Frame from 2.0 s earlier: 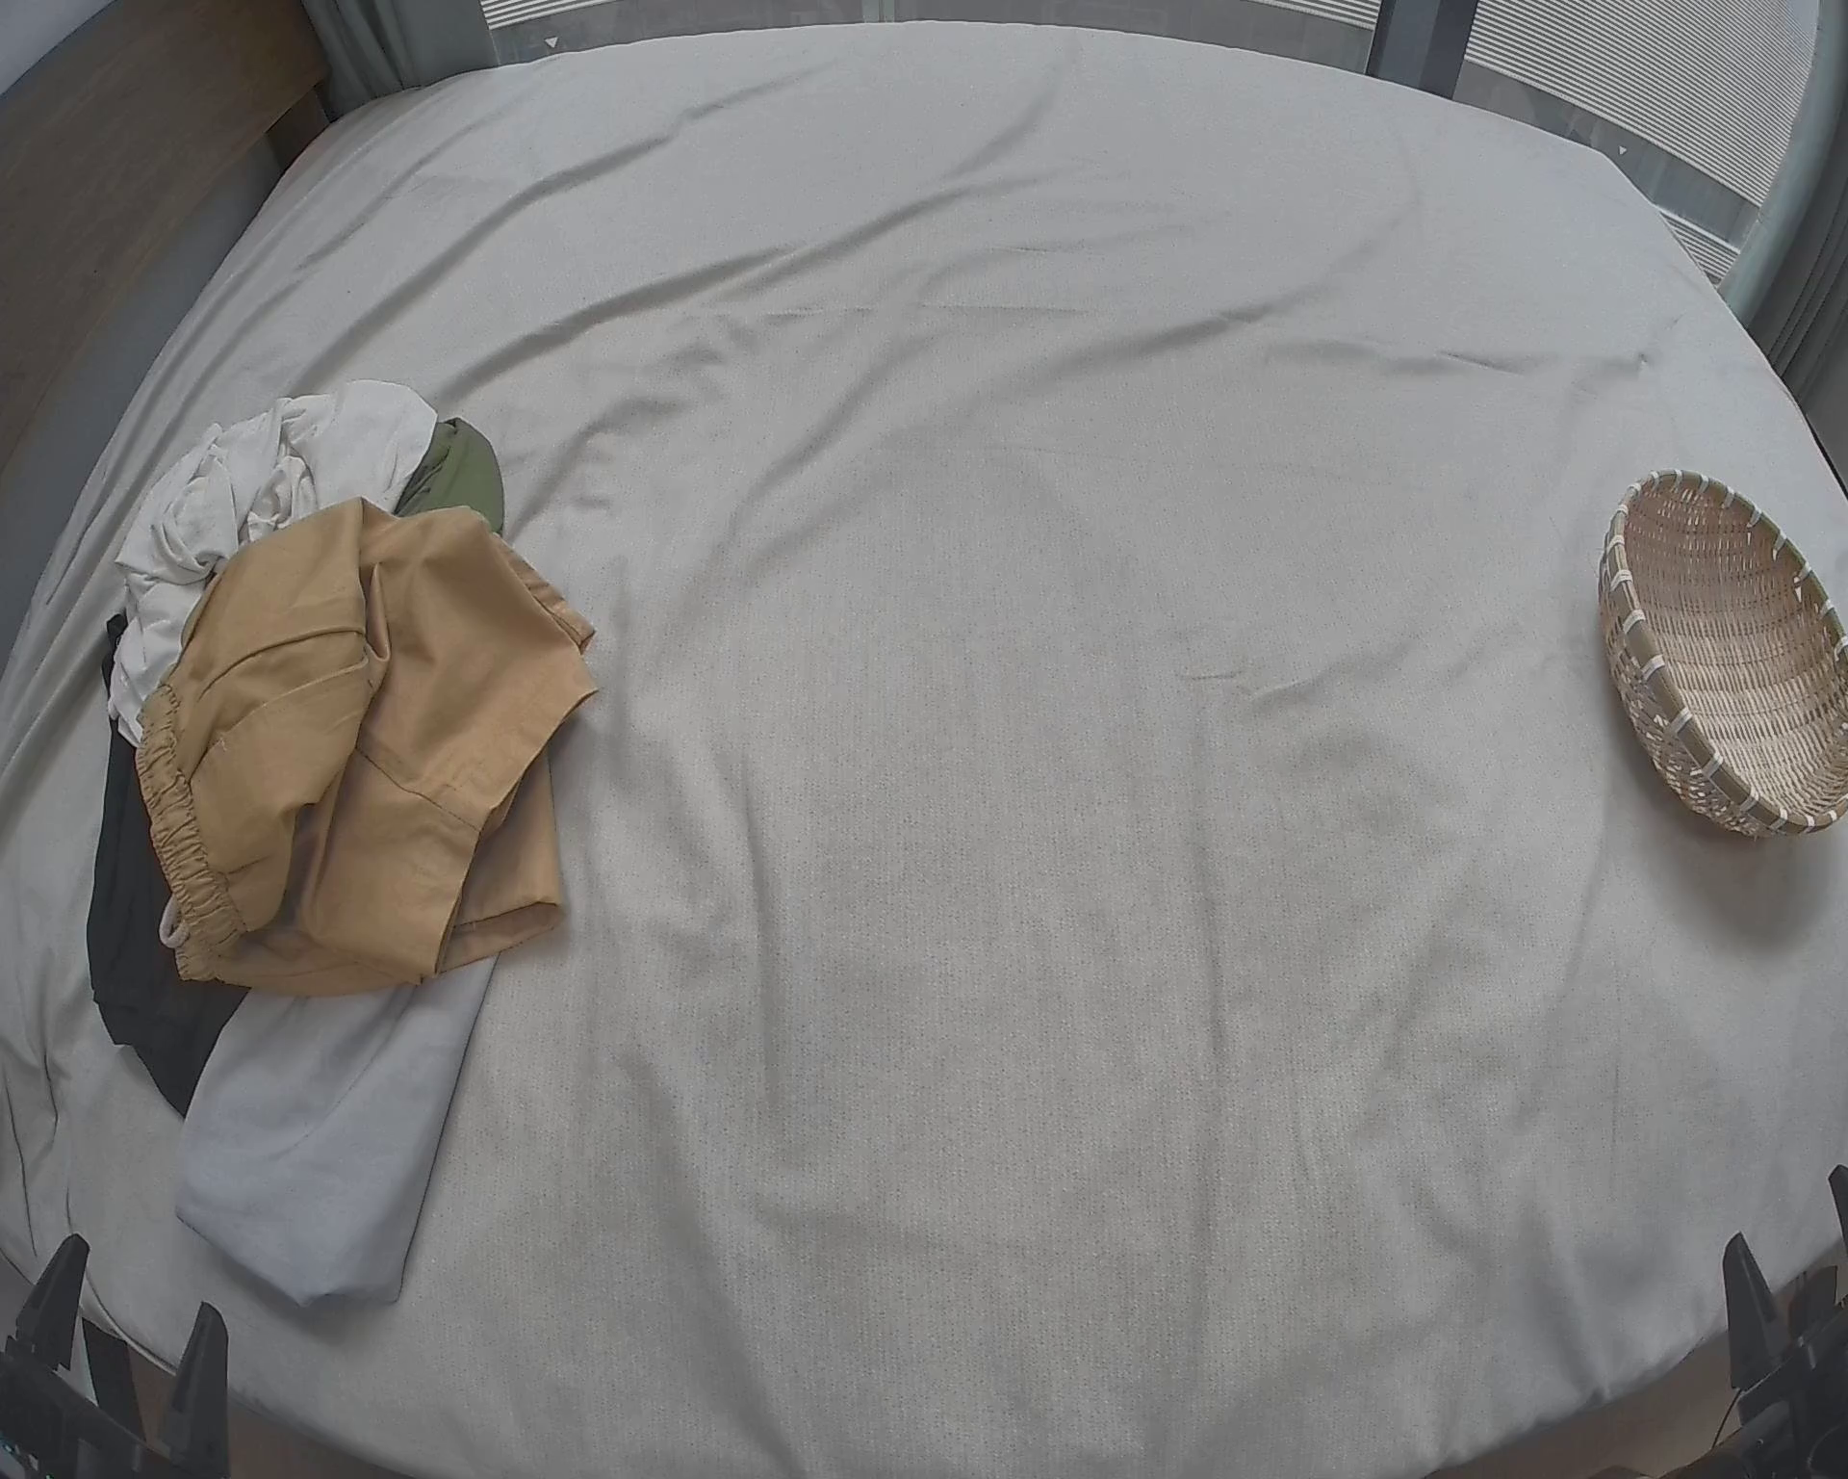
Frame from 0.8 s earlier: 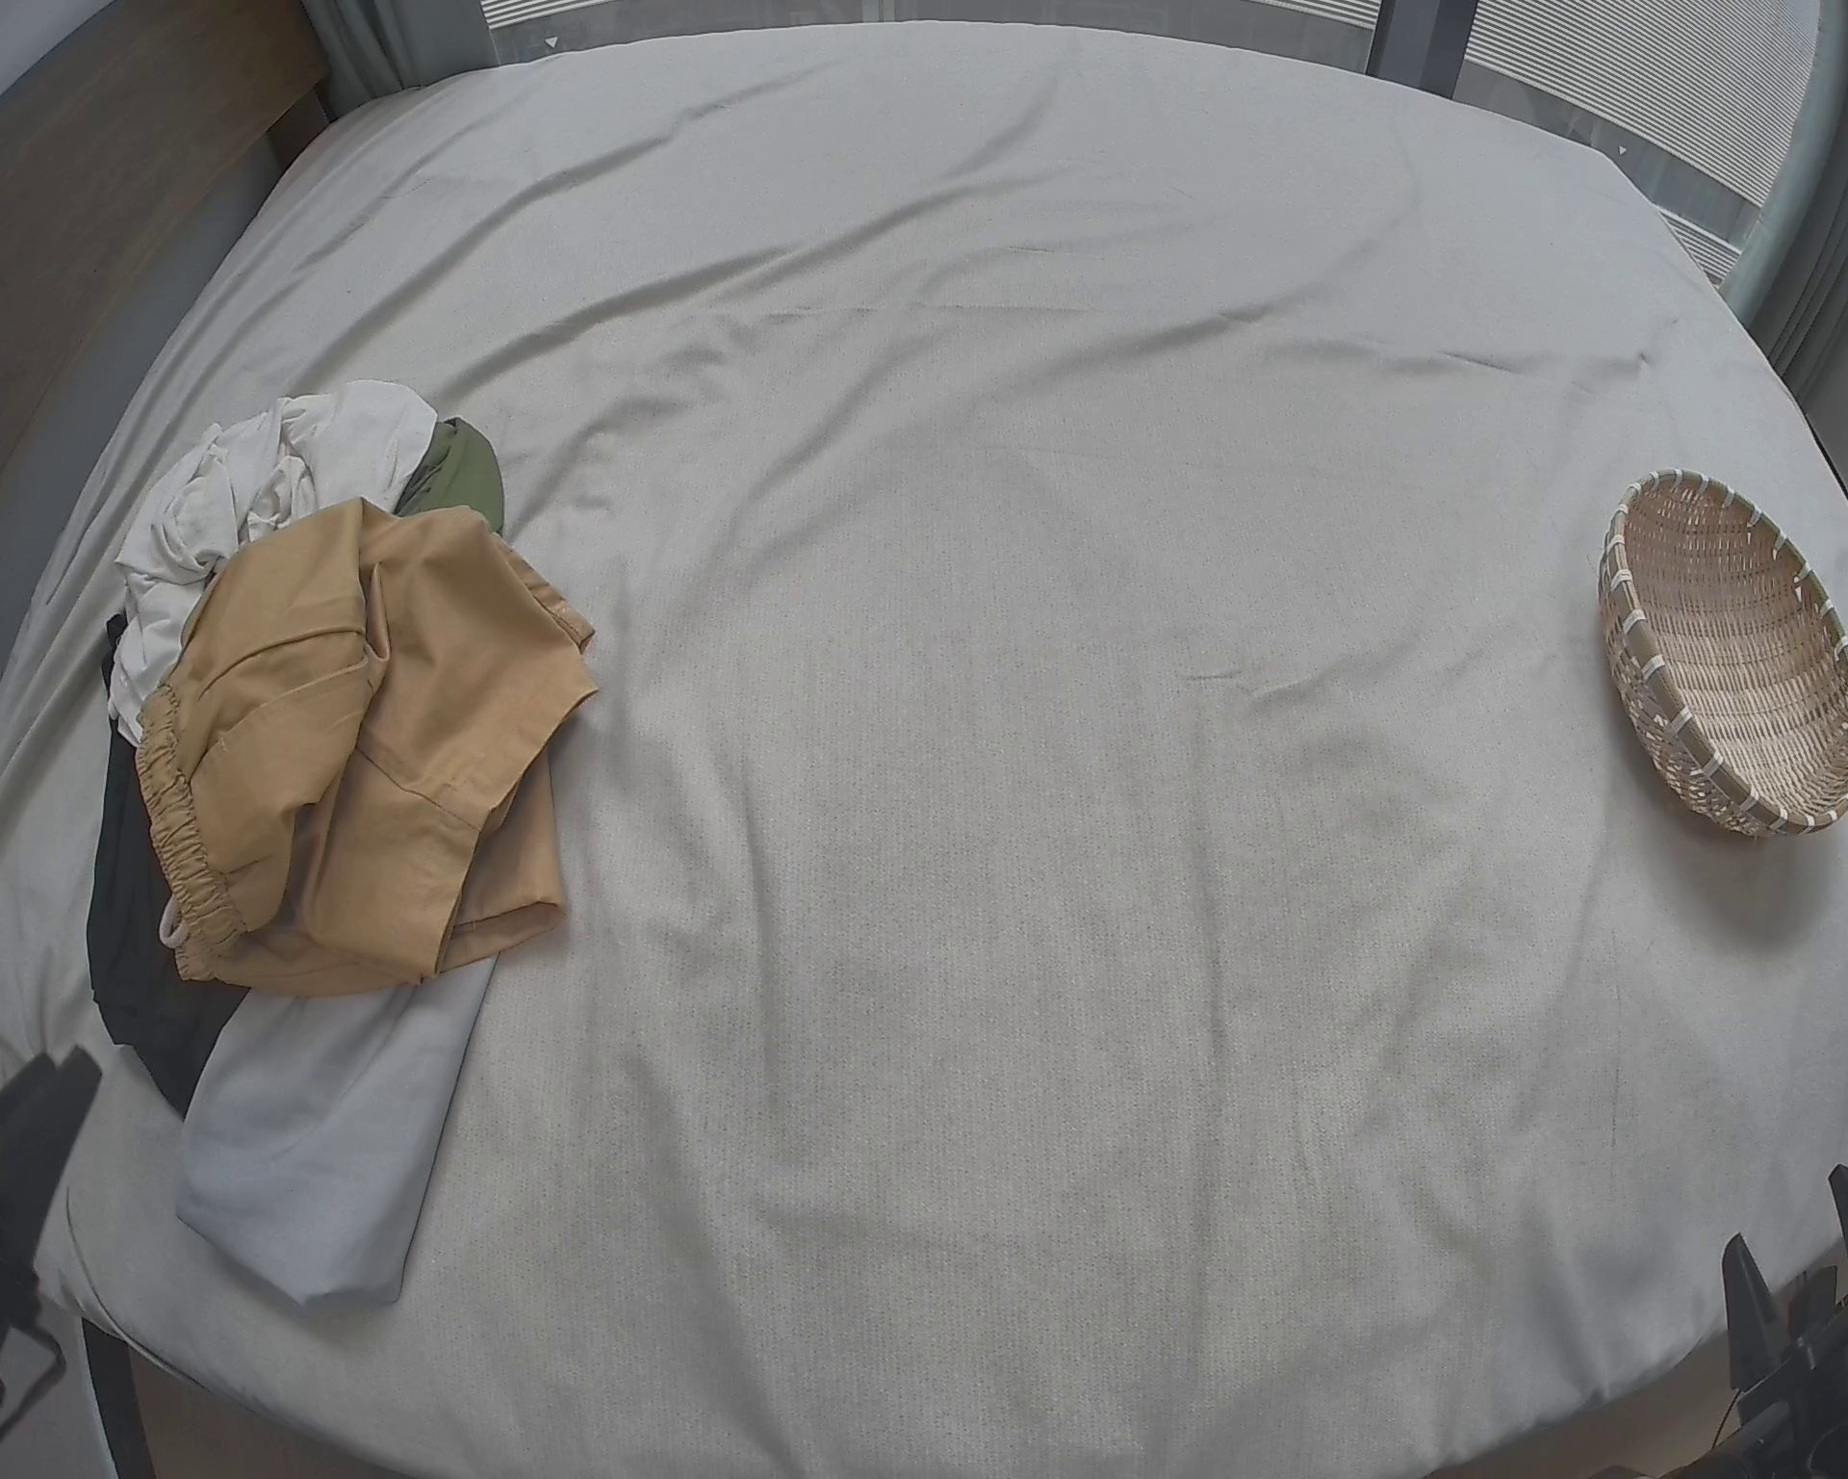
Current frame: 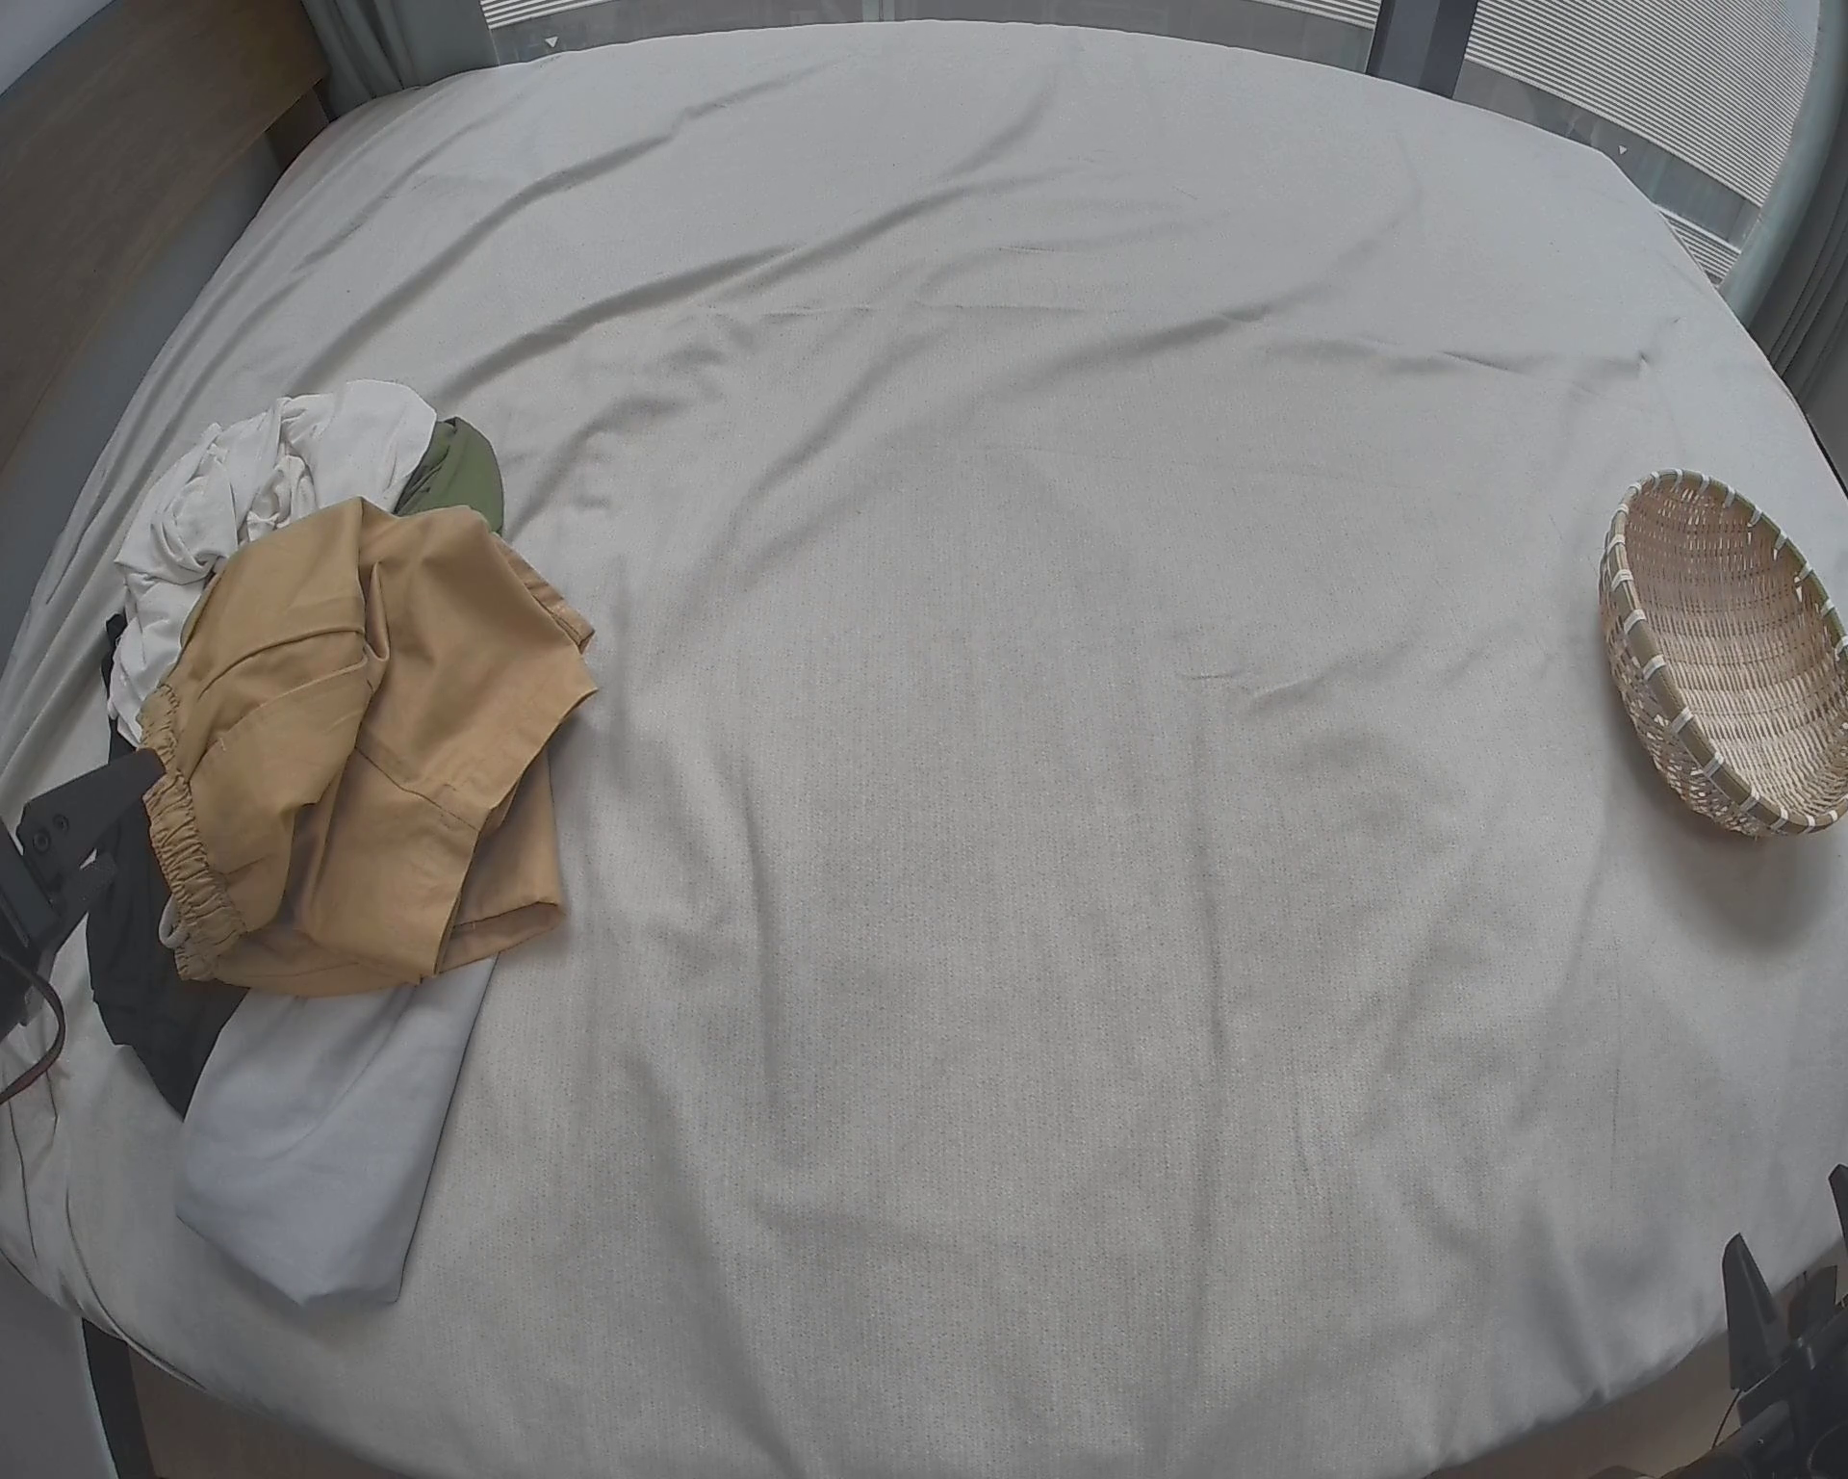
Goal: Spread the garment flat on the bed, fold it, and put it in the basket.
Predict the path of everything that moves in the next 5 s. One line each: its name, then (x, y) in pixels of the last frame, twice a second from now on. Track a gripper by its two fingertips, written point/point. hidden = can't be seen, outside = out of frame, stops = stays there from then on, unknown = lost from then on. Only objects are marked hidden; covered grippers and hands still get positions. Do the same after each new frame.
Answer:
tan drawstring shorts: (364, 751) (364, 751) (364, 748) (364, 748) (370, 748) (374, 738) (406, 692) (486, 611) (567, 530) (723, 485) (799, 526)
robot's left gripper: (107, 858)/(151, 761) (153, 801)/(199, 700) (193, 710)/(225, 593) (217, 699)/(246, 592) (268, 667)/(273, 651) (246, 594)/(246, 586) (150, 406)/(140, 394) (354, 302)/(346, 291) outside outside outside

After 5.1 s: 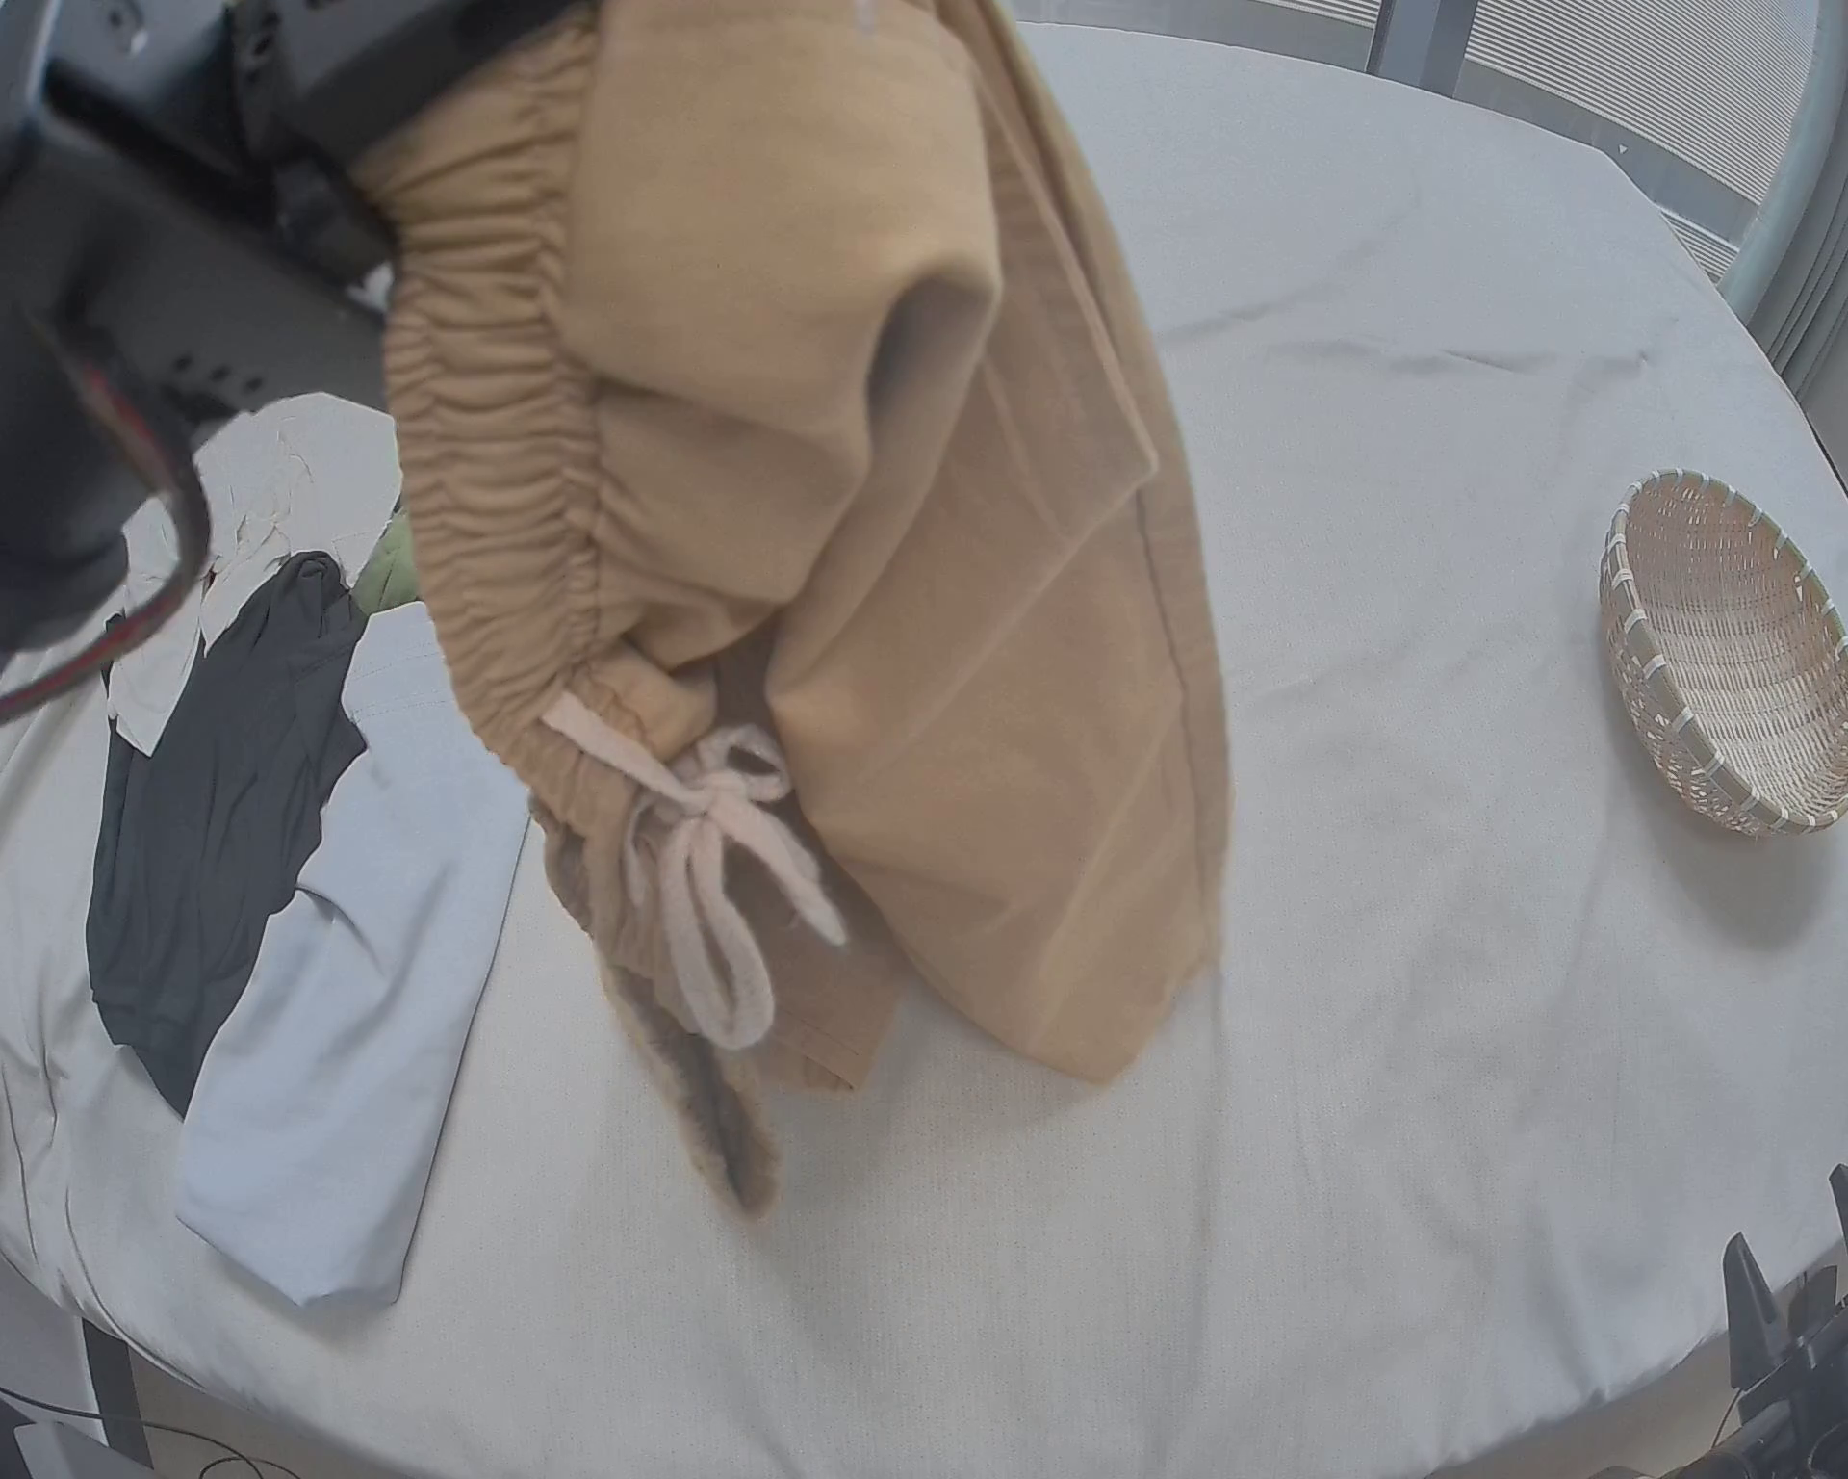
tan drawstring shorts: (814, 534) (823, 549) (860, 491) (881, 497) (889, 502) (894, 506) (888, 517) (871, 549) (904, 662) (938, 826) (945, 894)
robot's left gripper: outside outside outside outside outside outside outside outside (596, 263)/(598, 243) (571, 556)/(573, 544) (601, 687)/(602, 678)
robot's right gripper: (1747, 1228)/(1843, 1163) (1840, 1112)/outside (1751, 928)/(1744, 908) (1432, 954)/(1478, 942) (1224, 973)/(1308, 951) (1203, 928)/(1222, 918) (1369, 869)/(1372, 867) (1657, 575)/(1656, 577) (1755, 630)/(1752, 632) (1605, 837)/(1605, 837) (1473, 1092)/(1475, 1090)

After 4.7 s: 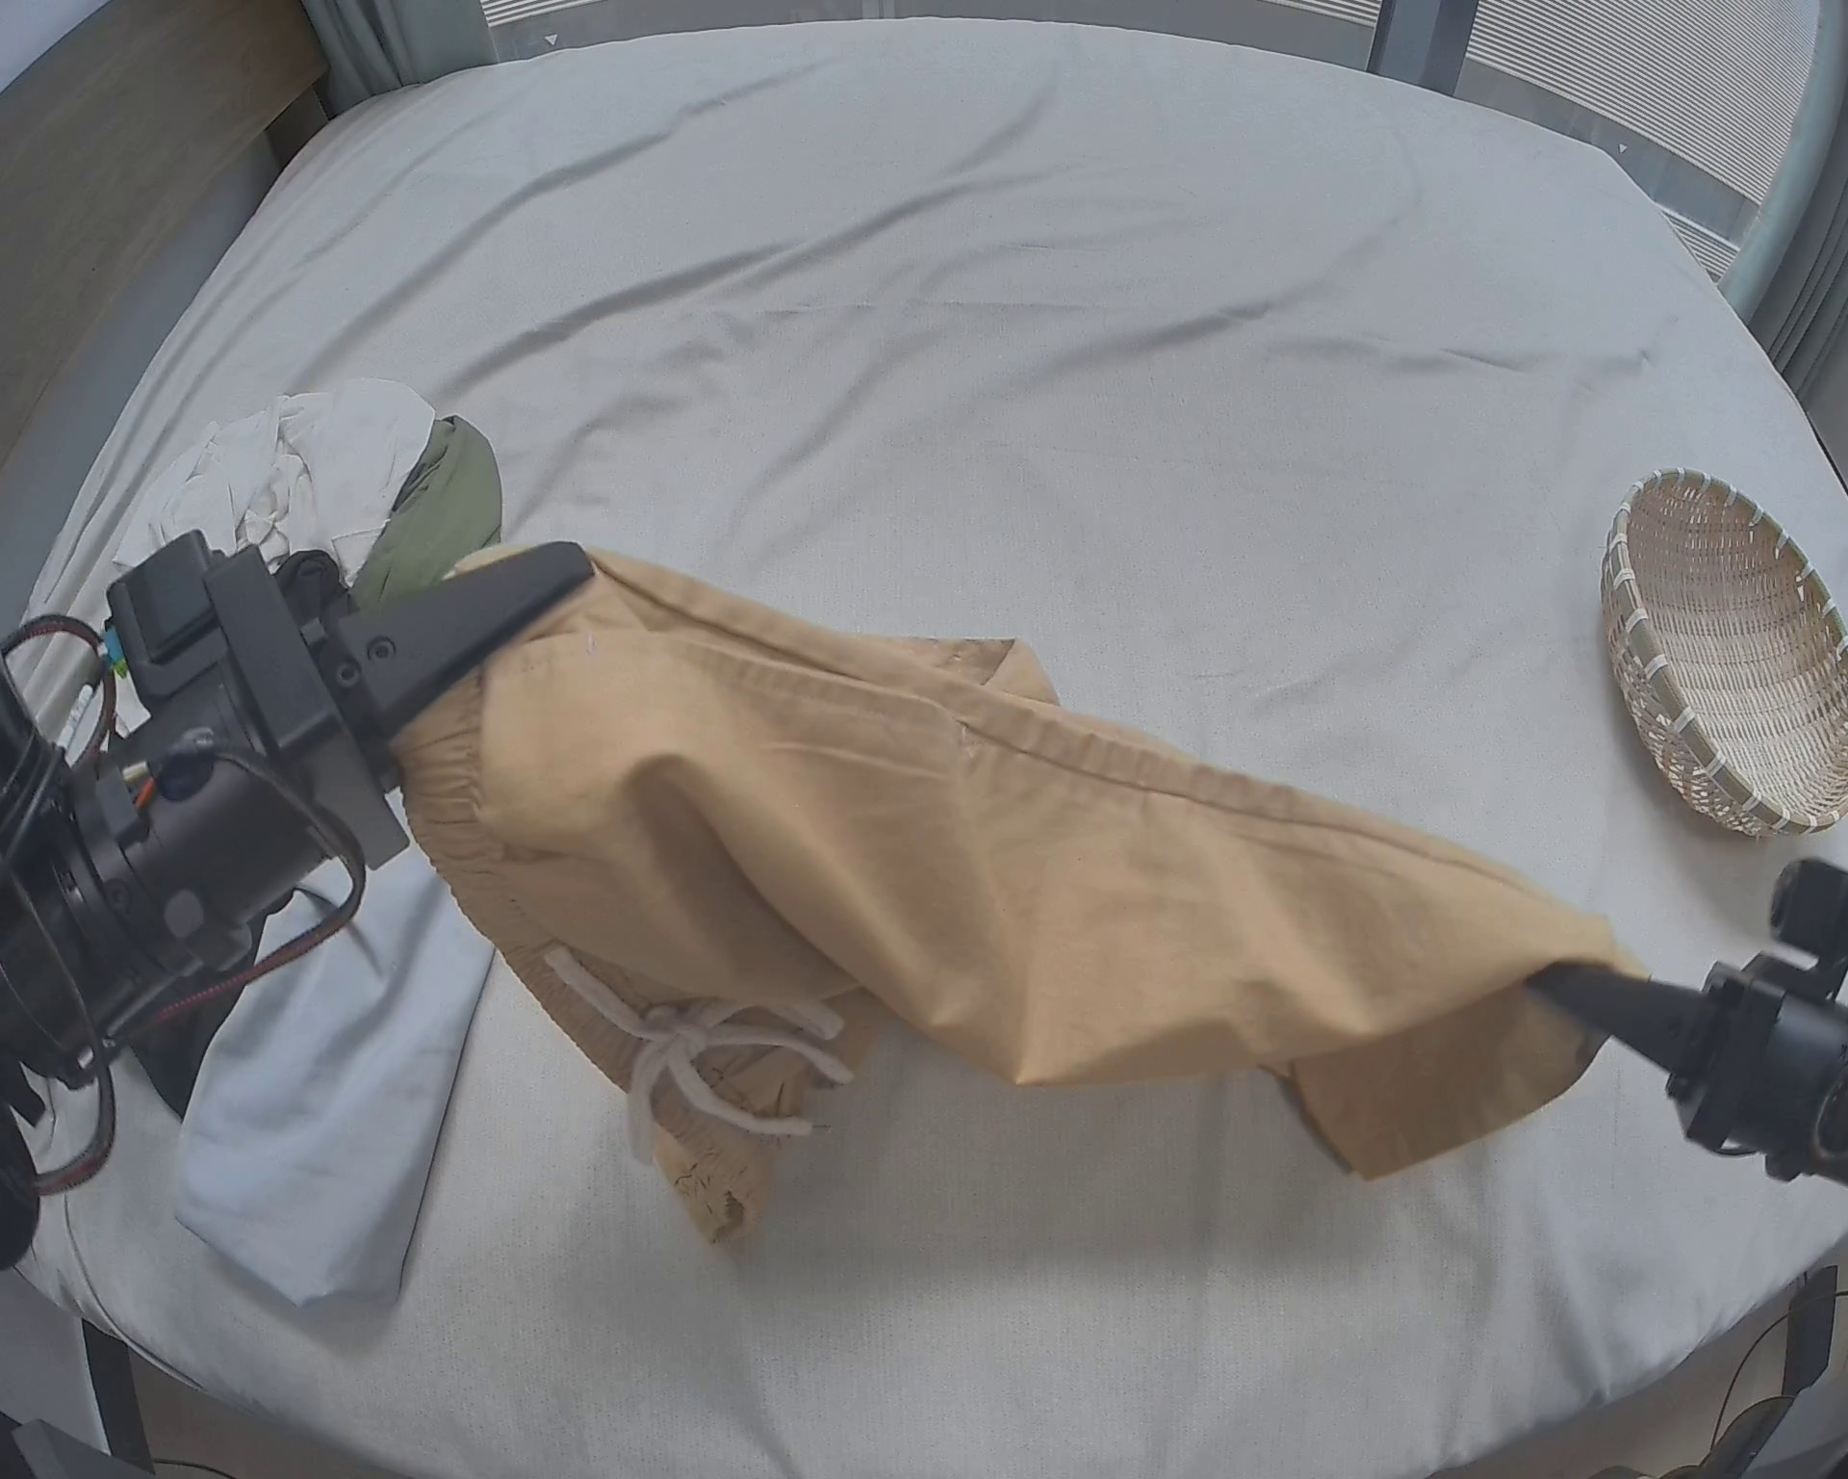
tan drawstring shorts: (938, 872) (950, 909) (958, 937) (952, 930) (940, 904) (903, 805) (875, 655) (889, 456) (930, 355) (919, 424) (889, 582)
robot's left gripper: (576, 576)/(577, 566) (599, 712)/(601, 704) (598, 725)/(600, 717) (596, 725)/(597, 718) (582, 758)/(583, 752) (502, 518)/(498, 509) (369, 221)/(358, 208) outside outside outside (174, 137)/(162, 121)
robot's right gripper: (1540, 968)/(1541, 967) (1457, 1091)/(1478, 1075) (1433, 1037)/(1473, 1023) (1406, 874)/(1436, 919) (1376, 843)/(1378, 847) (1484, 750)/(1484, 754) (1687, 498)/(1683, 505) (1822, 295)/(1819, 303) outside outside outside

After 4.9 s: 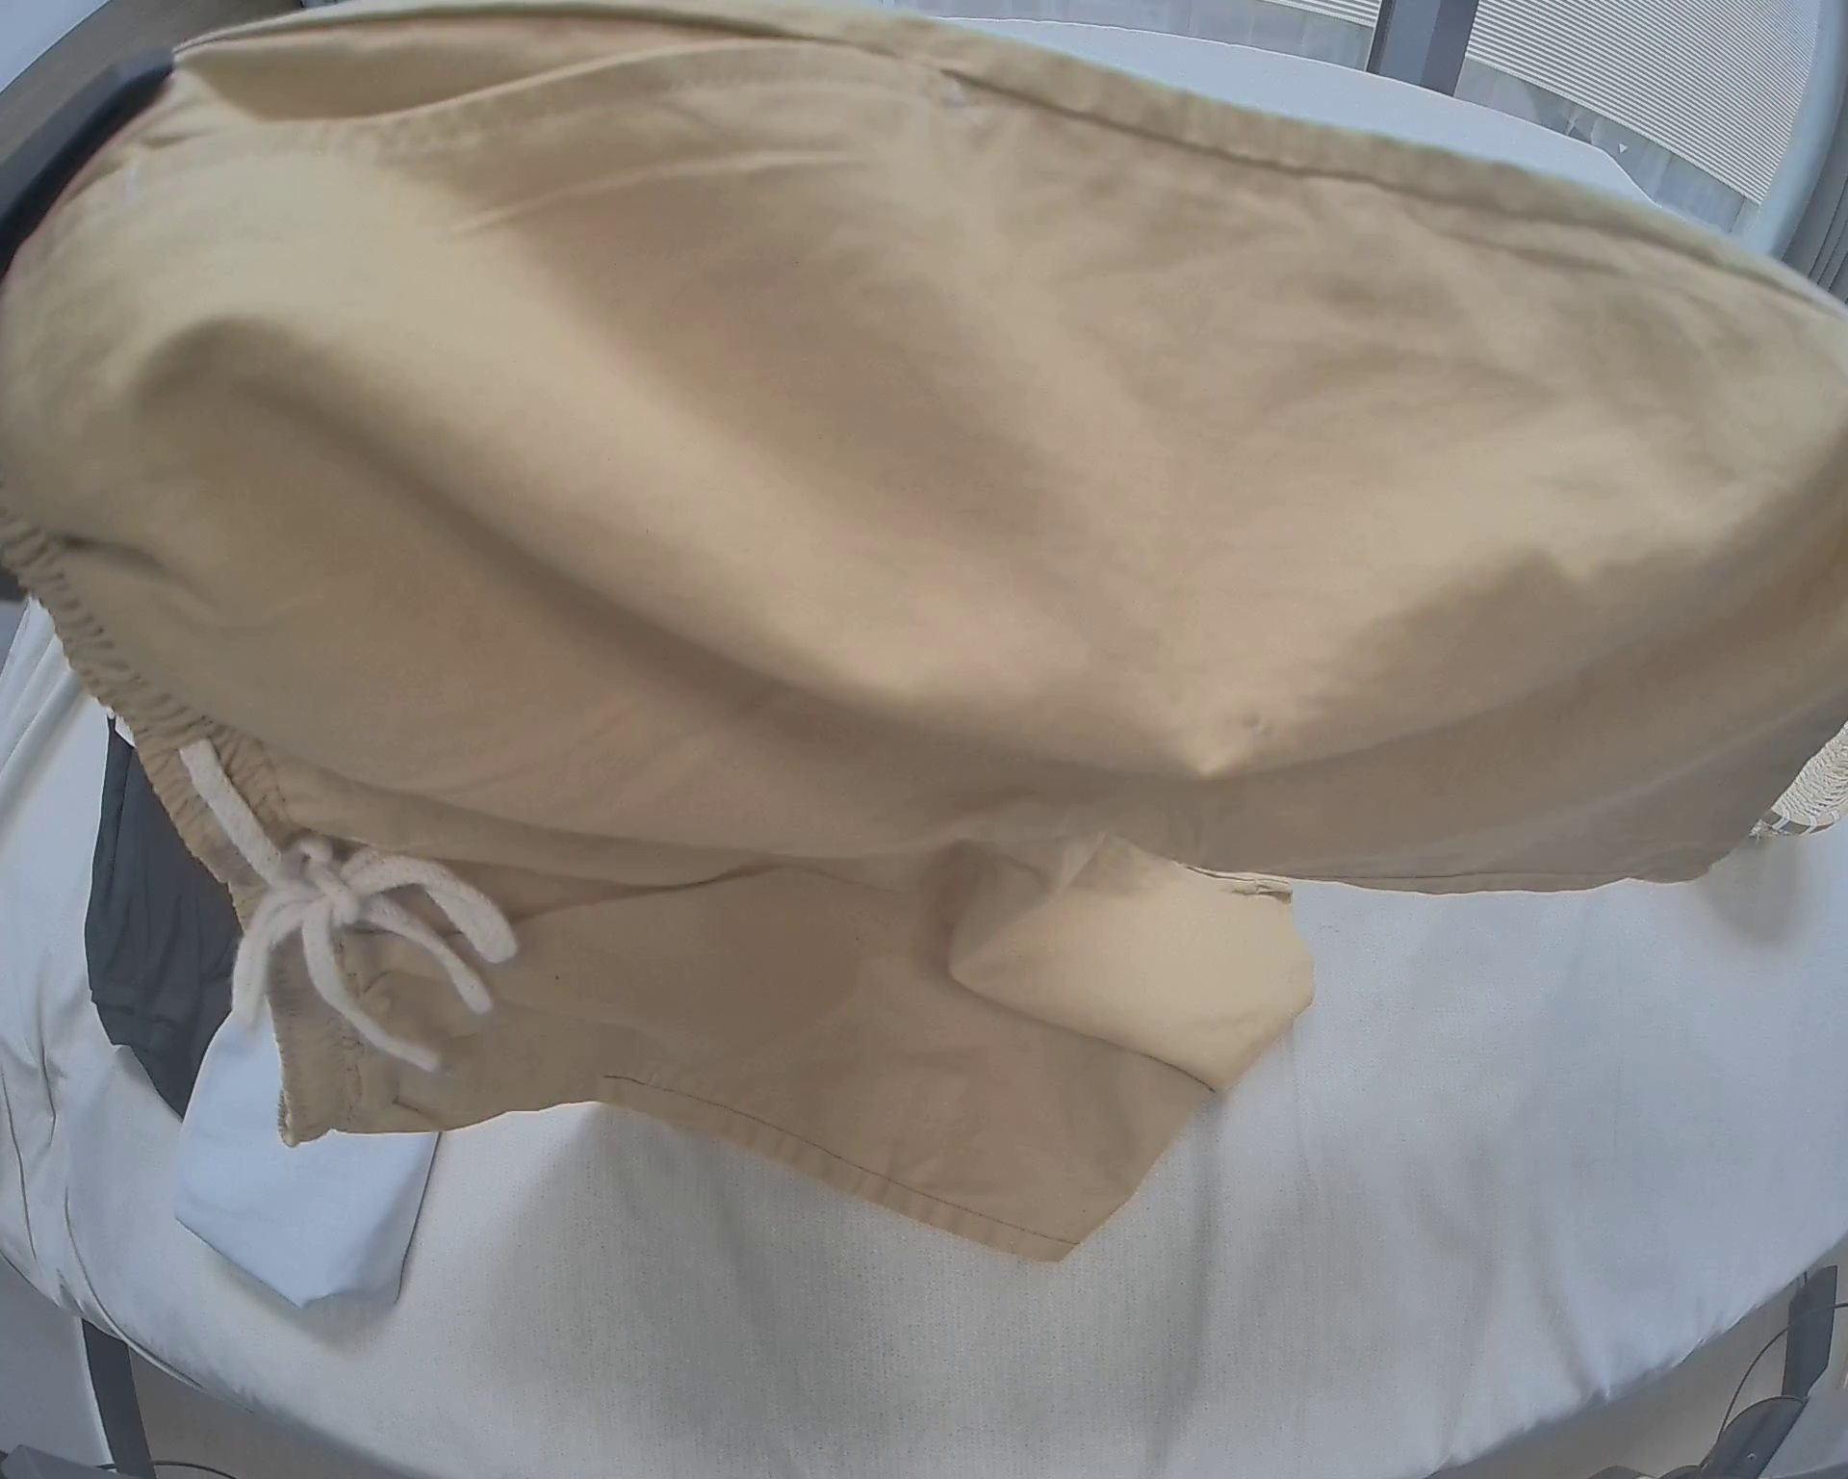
tan drawstring shorts: (881, 578) (922, 598) (926, 607) (906, 655) (894, 722) (892, 748) stops
robot's left gripper: (169, 91)/(158, 76) (304, 145)/(299, 131) (513, 83)/(513, 72) (642, 145)/(647, 127) (603, 350)/(653, 234) (494, 375)/(556, 253) (391, 560)/(417, 414) (321, 633)/(276, 490) (286, 625)/(220, 482) (280, 623)/(209, 480) (271, 625)/(186, 468)
robot's right gripper: outside (1831, 388)/(1829, 394) (1613, 297)/(1614, 303) (1494, 280)/(1499, 292) (1445, 369)/(1496, 466) (1464, 590)/(1506, 664) (1445, 778)/(1492, 829) (1330, 900)/(1405, 937) (1265, 876)/(1348, 913) (1207, 857)/(1297, 892) (1246, 839)/(1252, 841)

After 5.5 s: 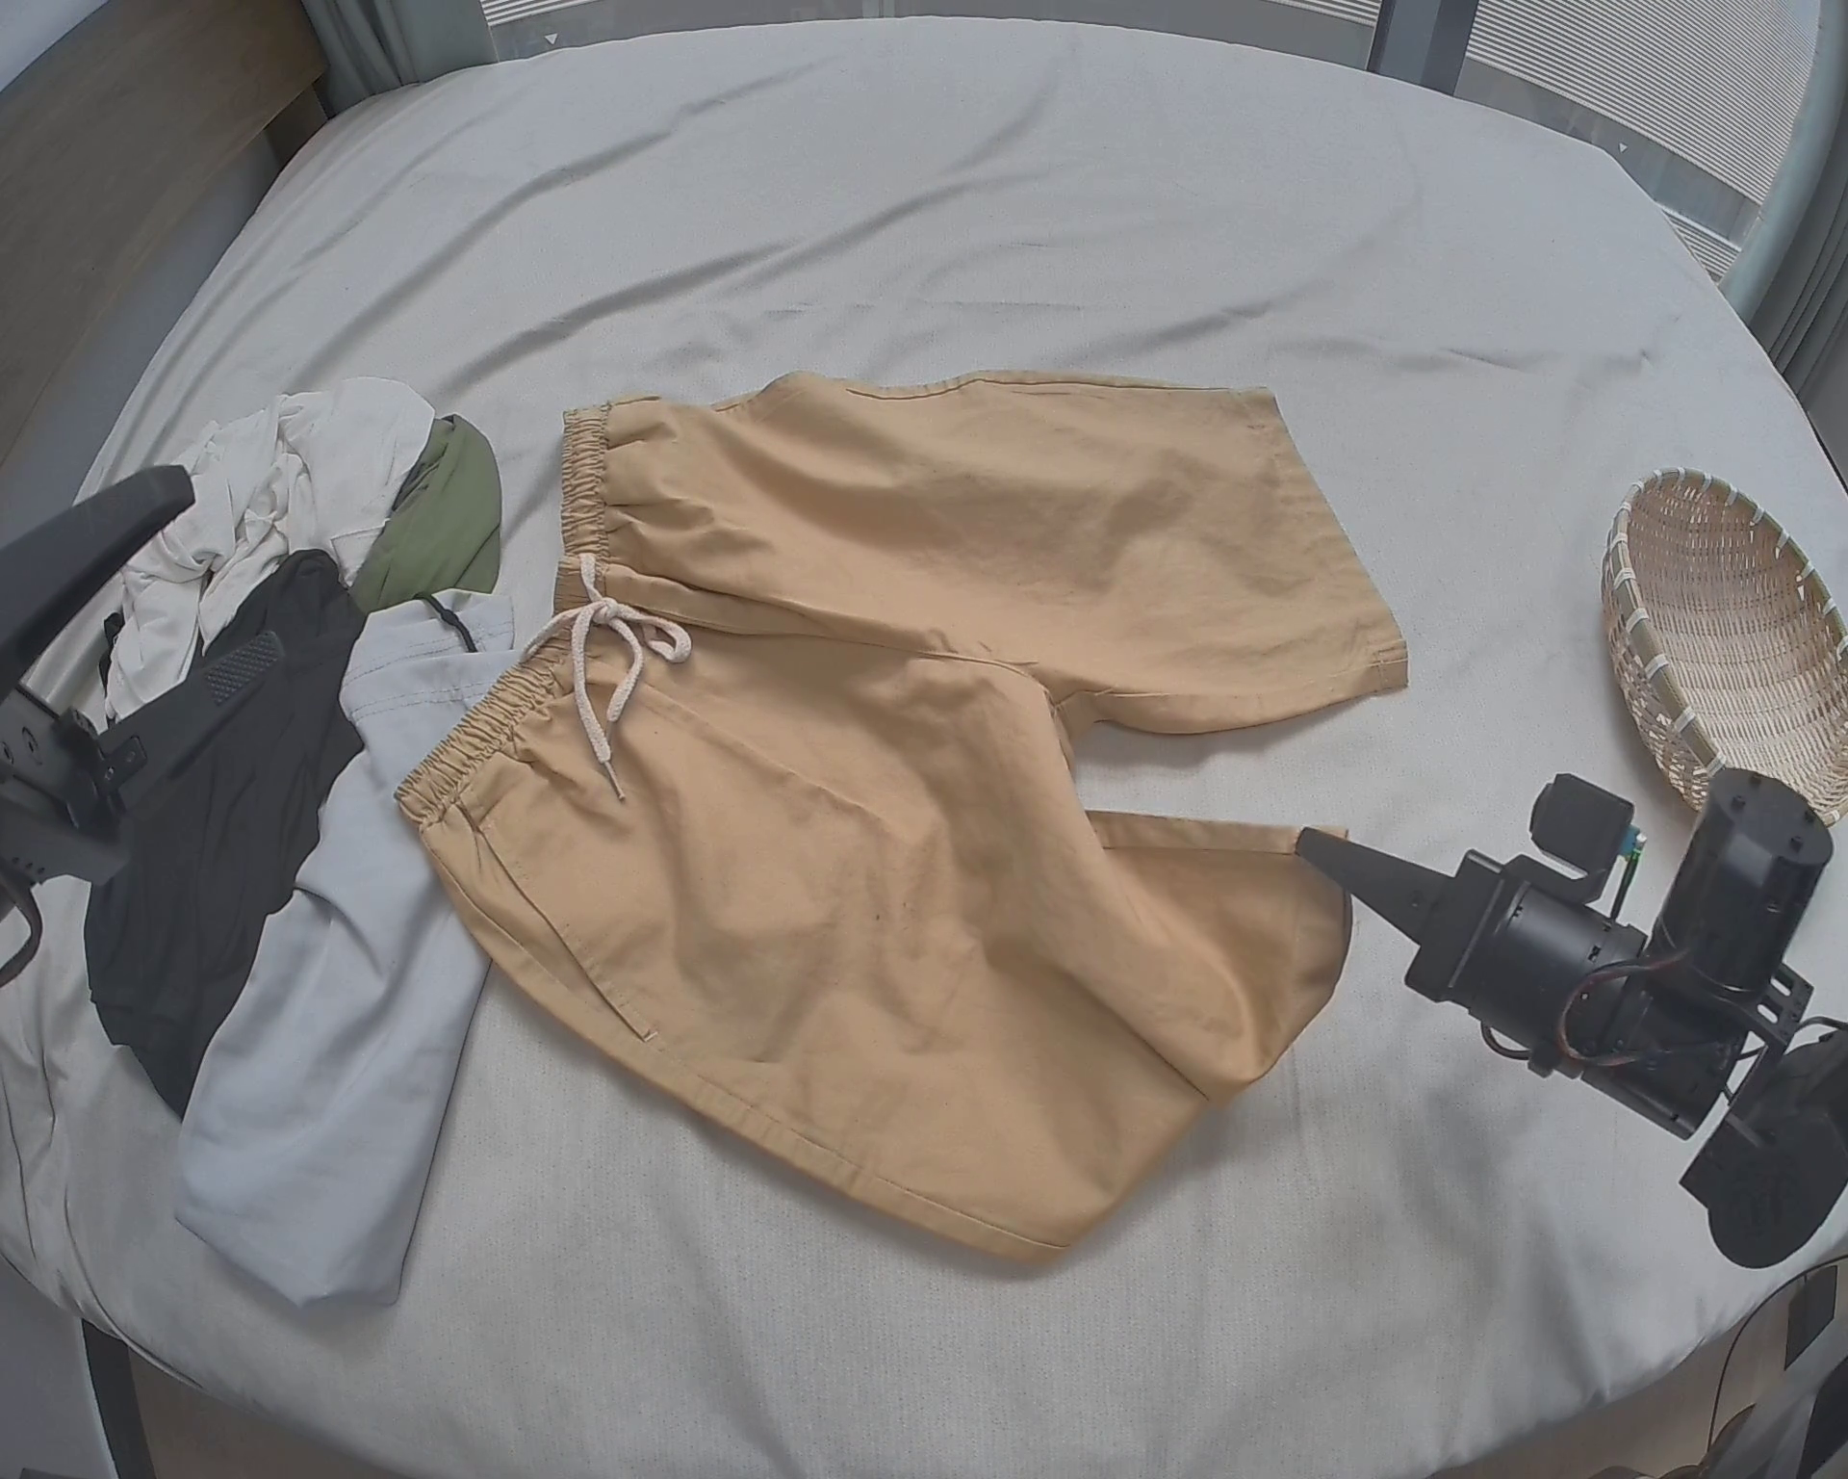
tan drawstring shorts: (898, 751) (918, 754) (933, 757) (945, 748) (957, 740) stops
robot's left gripper: (262, 634)/(170, 479) (264, 641)/(168, 477) (266, 643)/(172, 478) (278, 689)/(192, 544) (281, 678)/(186, 540) (334, 757)/(286, 661) (343, 859)/(337, 799) (341, 898)/(344, 849) (340, 881)/(340, 830) (334, 861)/(333, 808) (341, 886)/(343, 833)
robot's right gripper: (1318, 821)/(1322, 823) (1417, 732)/(1418, 734) (1391, 680)/(1394, 683) (1439, 690)/(1443, 693) (1443, 663)/(1446, 667) (1424, 637)/(1469, 687) (1429, 879)/(1487, 921) (1352, 1023)/(1423, 1040) (1300, 1075)/(1382, 1082) (1301, 1087)/(1346, 1091) (1347, 1062)/(1352, 1063)

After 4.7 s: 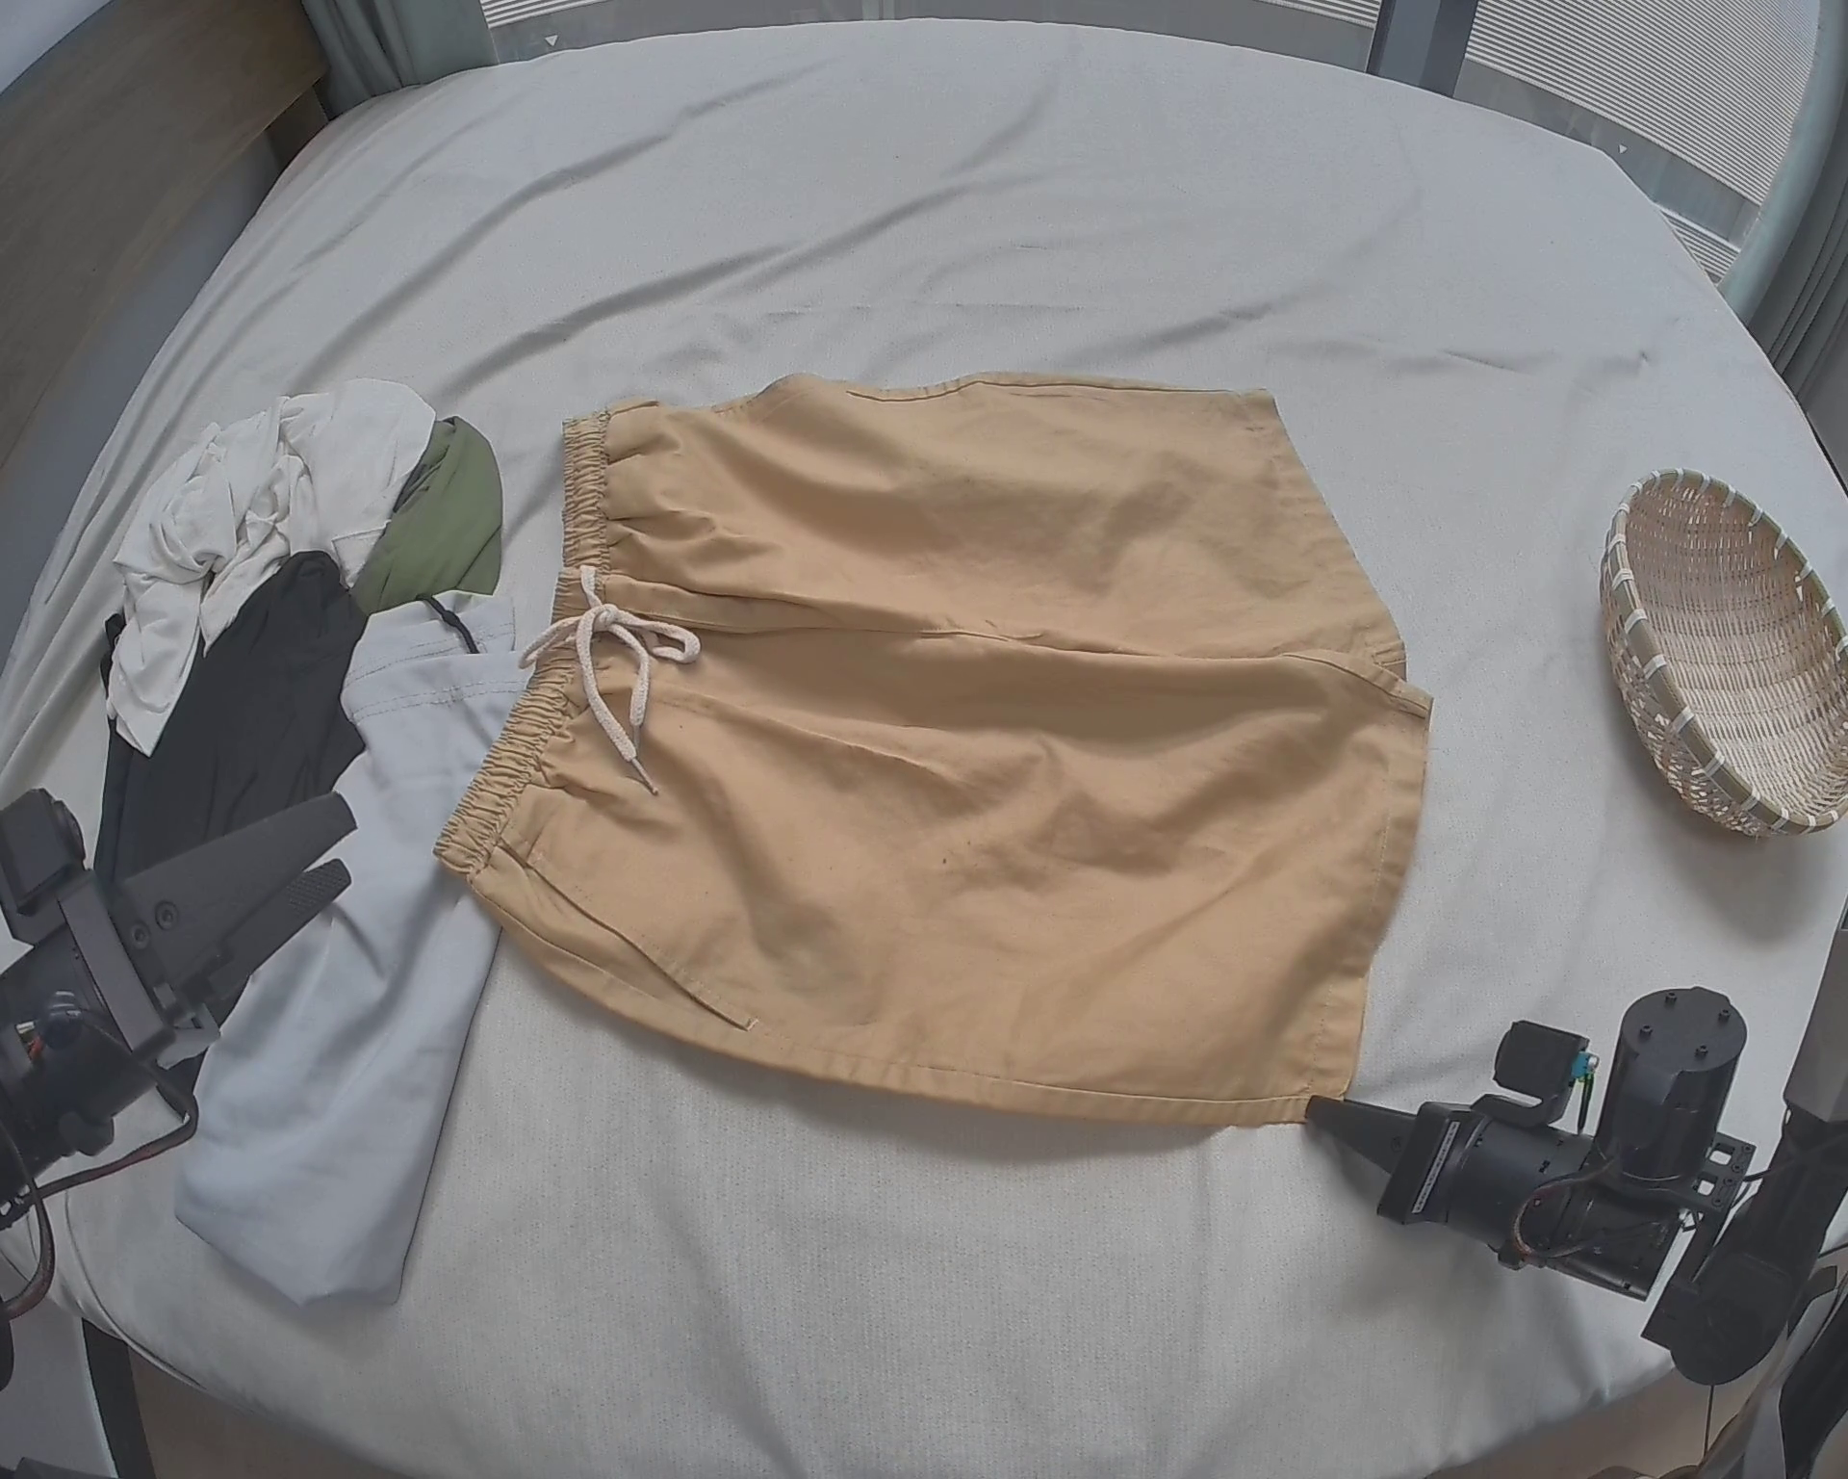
tan drawstring shorts: (962, 737) (967, 737) (970, 735) (973, 734) (973, 734) (976, 734) (980, 783) (984, 833) (982, 889) (960, 942) (936, 864)
robot's left gripper: (336, 866)/(335, 813) (359, 929)/(369, 878) (413, 1008)/(465, 967) (451, 953)/(513, 897) (476, 887)/(541, 831) (498, 868)/(562, 814) (531, 905)/(536, 901) (502, 1027)/(508, 1024) (464, 1178)/(470, 1178) (451, 1287)/(458, 1290) (398, 1108)/(403, 1109)
robot's right gripper: (1320, 1095)/(1326, 1096) (1379, 1068)/(1385, 1069) (1417, 1052)/(1423, 1054) (1417, 1047)/(1422, 1048) (1416, 1046)/(1422, 1047) (1421, 1040)/(1426, 1041) (1432, 1062)/(1438, 1064) (1472, 1132)/(1478, 1132) (1498, 1206)/(1503, 1206) (1527, 1247)/(1532, 1246) (1606, 944)/(1608, 946)

